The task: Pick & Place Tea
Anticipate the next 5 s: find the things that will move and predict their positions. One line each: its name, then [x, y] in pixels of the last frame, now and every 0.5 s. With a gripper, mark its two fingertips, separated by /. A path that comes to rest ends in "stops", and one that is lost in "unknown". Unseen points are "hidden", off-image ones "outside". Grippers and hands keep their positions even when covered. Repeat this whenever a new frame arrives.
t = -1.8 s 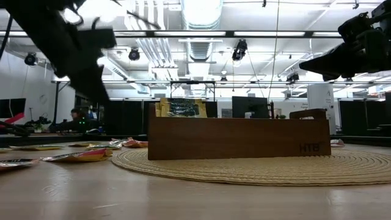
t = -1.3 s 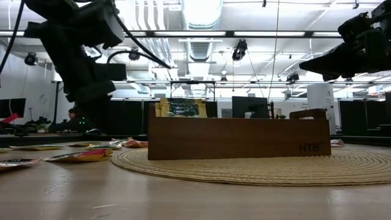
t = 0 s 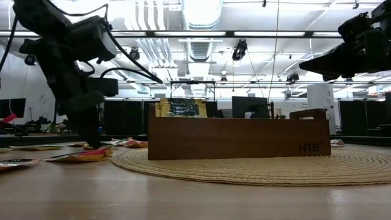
yellow tea packet: [98, 147] [121, 110] [143, 73] [165, 78] [186, 94] [190, 105] [179, 110] [175, 113] [177, 113] stops
robot's left gripper: [94, 145]/[96, 146] [119, 121]/[120, 121] [142, 68]/[143, 68] [175, 57]/[175, 57] [190, 88]/[190, 89] [180, 99]/[180, 100] [173, 107]/[174, 108] [172, 109]/[174, 111] [175, 103]/[180, 108] [179, 89]/[184, 95] [191, 87]/[195, 89]

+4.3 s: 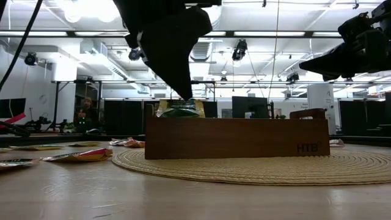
yellow tea packet: [179, 113] [179, 113] [179, 113] [179, 112] [179, 112] [180, 115] [182, 118] [184, 119] [188, 117] stops
robot's left gripper: [182, 88]/[188, 93] [181, 87]/[186, 92] [195, 89]/[195, 89] [181, 116]/[181, 116] [189, 112]/[189, 112] [191, 105]/[191, 105] [190, 106]/[190, 106] [186, 123]/[186, 123] [203, 89]/[203, 89] [151, 50]/[151, 50] [114, 50]/[114, 50]

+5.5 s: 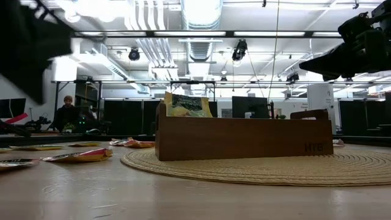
yellow tea packet: [1, 150] [1, 150] [1, 150] [1, 150] [1, 150] [18, 133] [136, 57] [195, 60] [193, 81] [190, 101] [189, 112]
robot's left gripper: [38, 101]/[38, 101] [12, 96]/[12, 96] outside outside outside [26, 125]/[27, 125] [144, 52]/[144, 52] [201, 59]/[201, 60] [192, 110]/[192, 110] [190, 130]/[191, 132] [192, 122]/[193, 127]

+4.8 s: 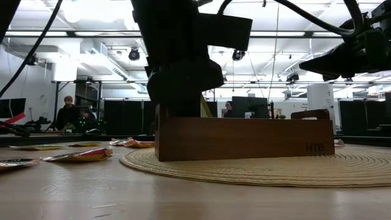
yellow tea packet: [188, 114] [191, 110] [195, 106] [194, 107] [193, 108] [192, 109] [190, 108] [186, 112] [192, 111] stops
round woven placemat: [263, 166] [262, 171] [261, 172] [262, 171] [263, 171] [263, 170] [263, 172] stops
robot's left gripper: [191, 129]/[192, 131] [193, 107]/[196, 115] [198, 86]/[202, 90] [202, 90]/[202, 91] [208, 112]/[208, 112] [212, 105]/[212, 105] [209, 100]/[209, 100] [188, 125]/[188, 125] [202, 112]/[202, 112] [181, 56]/[181, 56] [143, 50]/[143, 50]

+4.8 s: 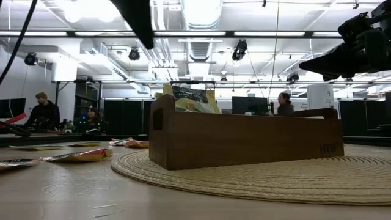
yellow tea packet: [37, 147] [37, 147] [37, 147] [37, 147] [37, 147] [37, 147] [43, 143] [92, 118] [166, 68] [204, 72] [203, 84]
robot's left gripper: [150, 48]/[150, 48] [109, 56]/[109, 56] [64, 87]/[65, 87] [52, 100]/[57, 99] [45, 111]/[55, 114] [51, 123]/[62, 126] [30, 152]/[40, 154] [98, 114]/[99, 114] [173, 66]/[173, 66] [208, 79]/[209, 79] [203, 84]/[204, 84]

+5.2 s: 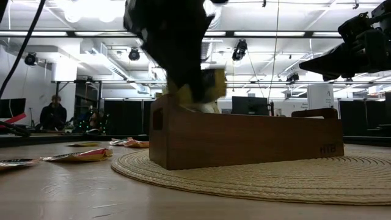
yellow tea packet: [191, 112] [193, 116] [192, 116] [189, 114] [183, 114] [186, 114] [186, 114] [186, 114] [186, 114] [193, 107] [191, 113]
yellow tea packet: [197, 87] [198, 108] [198, 95] [189, 101] [185, 101] [193, 102] [194, 102] [194, 102] [194, 103] [194, 106] [195, 106]
robot's left gripper: [195, 97]/[196, 97] [190, 149]/[191, 150] [196, 102]/[197, 102] [185, 102]/[190, 106] [178, 101]/[188, 105] [189, 73]/[202, 71] [191, 72]/[199, 70] [216, 61]/[216, 61] [200, 94]/[200, 94] [200, 98]/[200, 98] [205, 95]/[205, 95]

